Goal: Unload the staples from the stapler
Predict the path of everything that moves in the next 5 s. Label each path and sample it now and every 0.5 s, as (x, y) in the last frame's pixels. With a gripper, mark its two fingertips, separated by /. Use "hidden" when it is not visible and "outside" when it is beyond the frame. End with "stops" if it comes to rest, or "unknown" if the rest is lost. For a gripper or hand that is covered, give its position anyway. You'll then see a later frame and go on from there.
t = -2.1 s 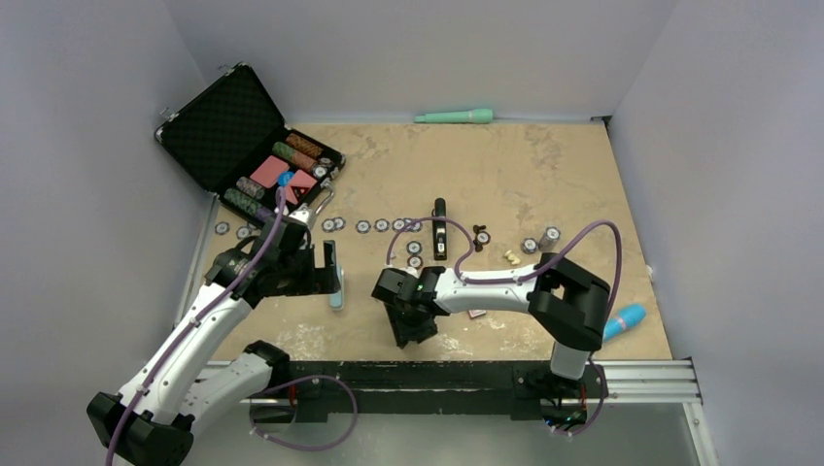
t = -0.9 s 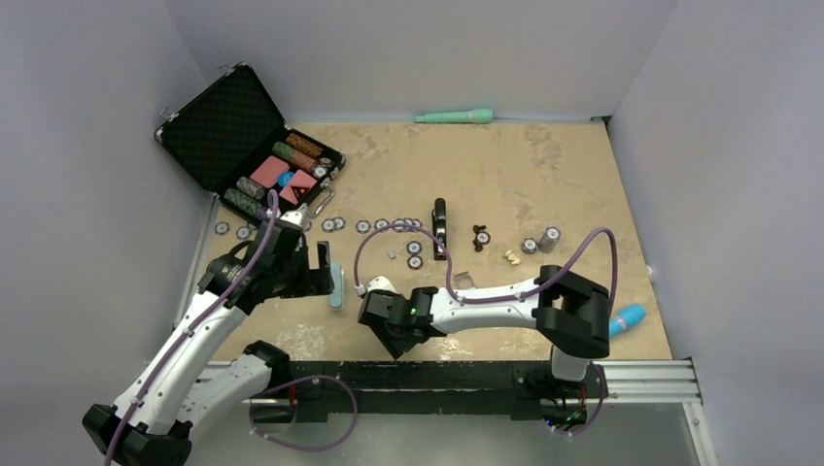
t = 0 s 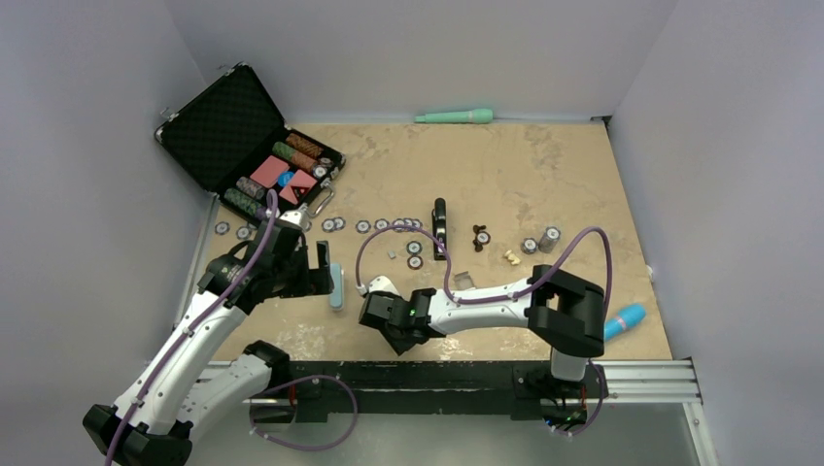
robot's right gripper: (399, 342)/(409, 334) (401, 342)/(409, 335) (404, 345)/(413, 338) (404, 344)/(414, 336) (405, 340)/(415, 333) stops

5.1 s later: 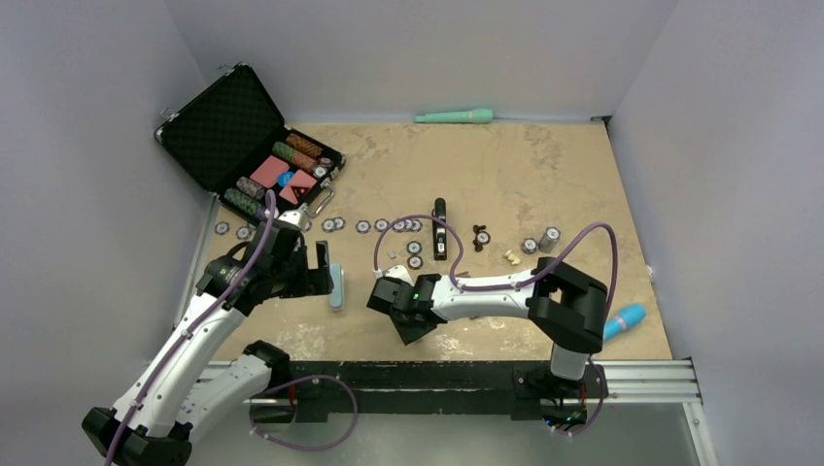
robot's right gripper: (409, 336)/(419, 331) (410, 336)/(419, 331) (413, 334)/(418, 331) (410, 325)/(415, 323) (436, 280)/(441, 279) (459, 279)/(464, 278) (460, 277)/(465, 276) (461, 277)/(469, 276) (458, 272)/(468, 270) (419, 248)/(445, 241) (391, 247)/(414, 241)

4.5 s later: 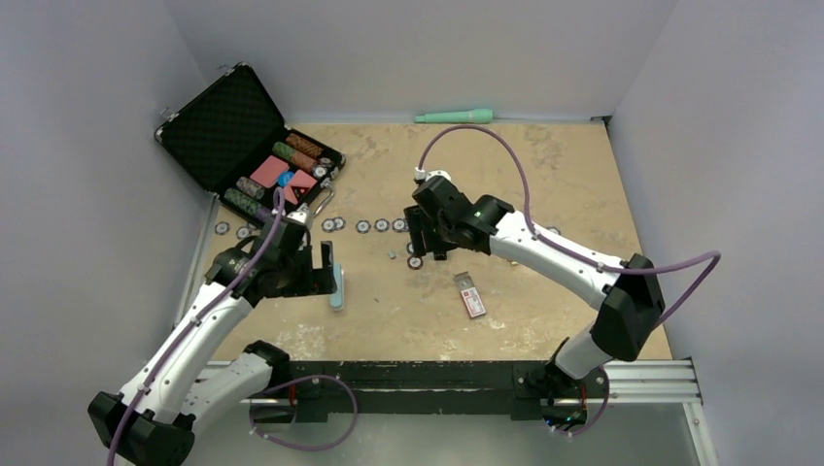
small silver staple strip: (393, 255) (393, 255) (393, 255) (393, 255) (393, 255) (393, 255) (393, 256) (393, 256) hidden hidden (462, 269)
robot's left gripper: (295, 289)/(335, 286) (290, 287)/(330, 283) (269, 289)/(311, 280) (263, 289)/(305, 278) stops
robot's right gripper: (417, 248)/(443, 240) (389, 247)/(411, 241) (394, 245)/(413, 237) (387, 246)/(404, 238) (386, 252)/(399, 245) (388, 252)/(396, 248) (390, 254)/(394, 252) (389, 250)/(393, 249) (388, 229)/(392, 229) (418, 240)/(422, 241) (459, 267)/(462, 269)

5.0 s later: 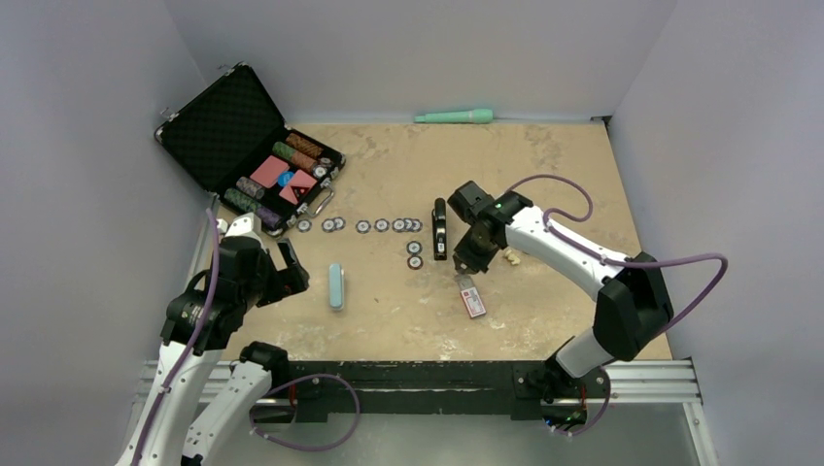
robot's right gripper: (461, 268)/(464, 271) (465, 272)/(469, 275) (466, 277)/(469, 279) (468, 285)/(471, 288) (467, 283)/(470, 286) (464, 279)/(469, 283) (464, 270)/(470, 276) (473, 259)/(483, 266) (486, 279)/(487, 280) (449, 287)/(451, 287) (427, 272)/(434, 273)

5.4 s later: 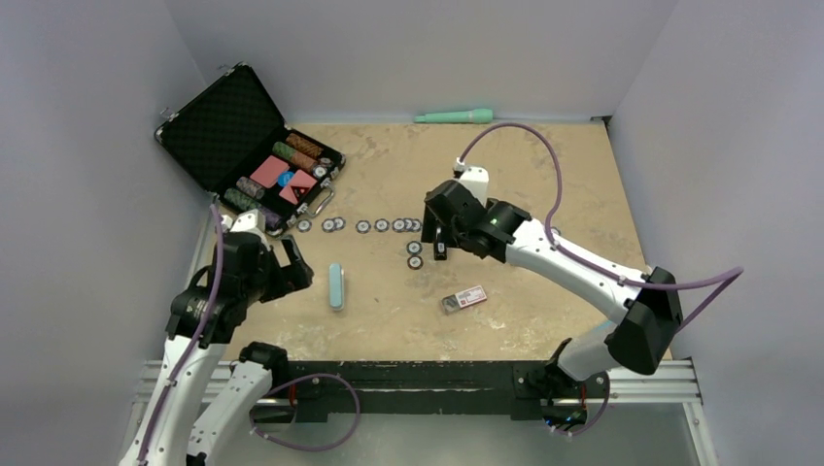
red and white staple box: (463, 299) (463, 299) (463, 299) (463, 299) (463, 299) (456, 301) (451, 303) stops
robot's left gripper: (273, 283)/(311, 271) (353, 298)/(375, 298) (397, 314)/(397, 314) (416, 309)/(416, 309) (424, 310)/(424, 310) stops
robot's right gripper: (431, 231)/(471, 234) (483, 245)/(504, 251) (497, 274)/(497, 274) (491, 284)/(491, 284) (491, 287)/(491, 287) (478, 292)/(478, 292) (470, 295)/(470, 295) (469, 296)/(469, 296) (468, 296)/(468, 296) (465, 297)/(465, 297) (460, 298)/(460, 298)

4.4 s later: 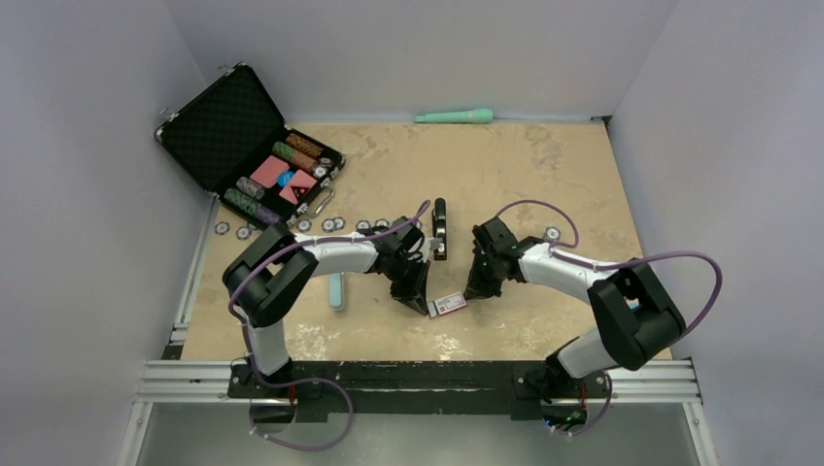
red and white staple box: (448, 304) (445, 305) (442, 305) (438, 307) (433, 308) (428, 310) stops
robot's left gripper: (426, 312)/(426, 312) (426, 312)/(426, 312) (425, 312)/(426, 312) (420, 312)/(421, 312) (416, 312)/(416, 312) (411, 311)/(411, 311) (410, 311)/(410, 311) (395, 304)/(395, 304) (363, 267)/(373, 269) (297, 270)/(337, 278) (265, 280)/(308, 283)
robot's right gripper: (465, 297)/(465, 297) (461, 298)/(461, 298) (455, 299)/(455, 299) (451, 301)/(451, 301) (446, 304)/(447, 304) (441, 308)/(443, 309) (442, 310)/(443, 310) (443, 312)/(444, 311) (403, 248)/(427, 246) (395, 201)/(436, 201) (409, 221)/(441, 223)

